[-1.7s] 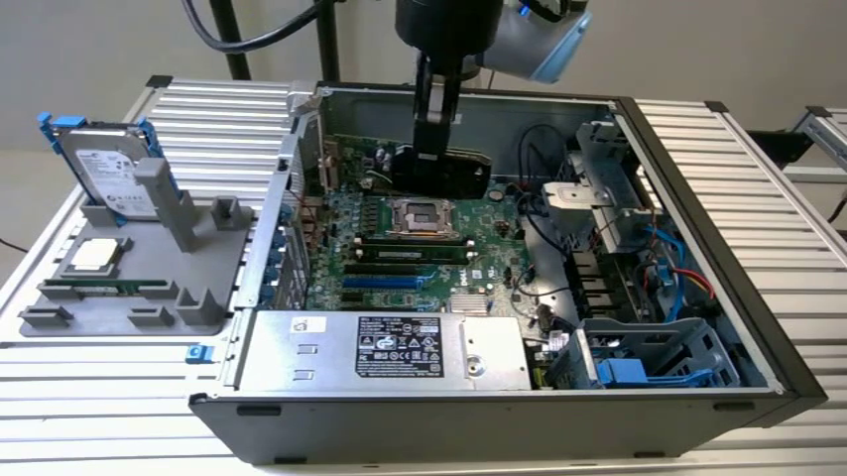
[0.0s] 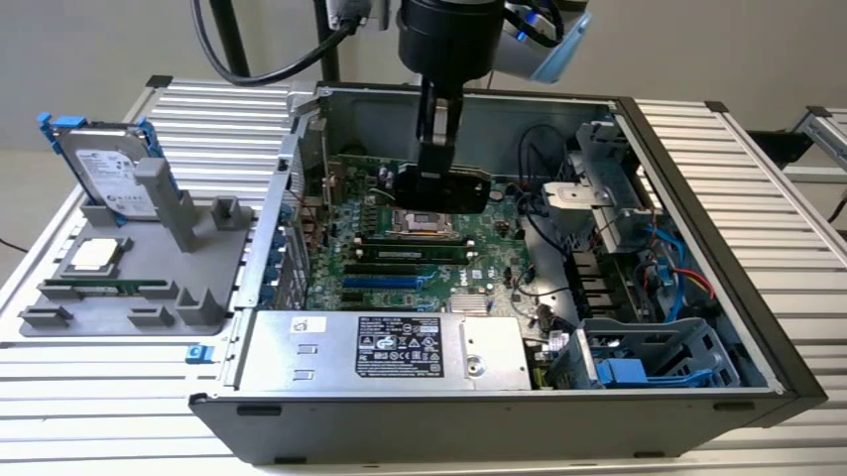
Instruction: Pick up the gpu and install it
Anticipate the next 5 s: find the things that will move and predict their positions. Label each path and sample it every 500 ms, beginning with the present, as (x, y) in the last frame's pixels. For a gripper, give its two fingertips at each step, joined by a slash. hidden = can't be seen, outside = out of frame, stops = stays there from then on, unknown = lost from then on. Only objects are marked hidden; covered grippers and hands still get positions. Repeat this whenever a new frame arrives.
graphics card with black cooler: (409, 182) (408, 189) (407, 195) (405, 202) (401, 211) (397, 222) (392, 230) (387, 237) (382, 243) (377, 249) (374, 252)
gripper: (427, 184)/(427, 184) (426, 187)/(426, 187) (426, 196)/(426, 196) (425, 204)/(425, 204) (421, 211)/(421, 211) (420, 223)/(420, 223) (415, 232)/(415, 232) (407, 240)/(407, 240) (400, 246)/(400, 246) (399, 252)/(399, 252) (396, 257)/(396, 257)

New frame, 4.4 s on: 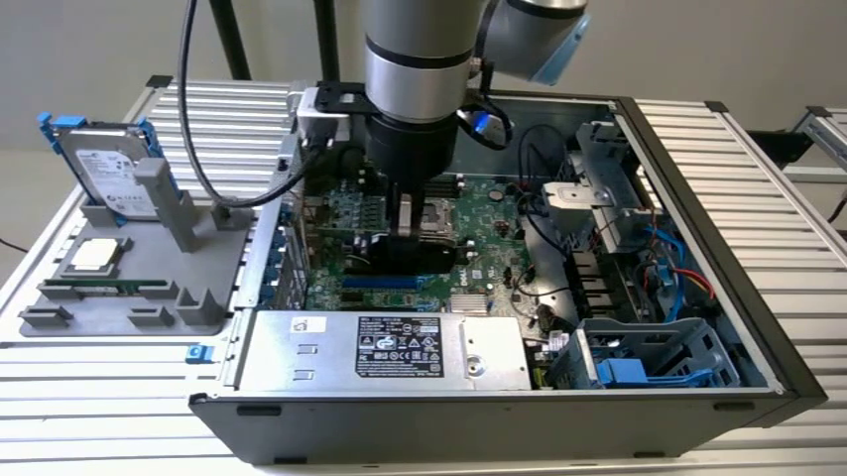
gripper: (399, 251)/(399, 251) (396, 256)/(396, 256) (394, 261)/(394, 261) (391, 264)/(391, 264) stops

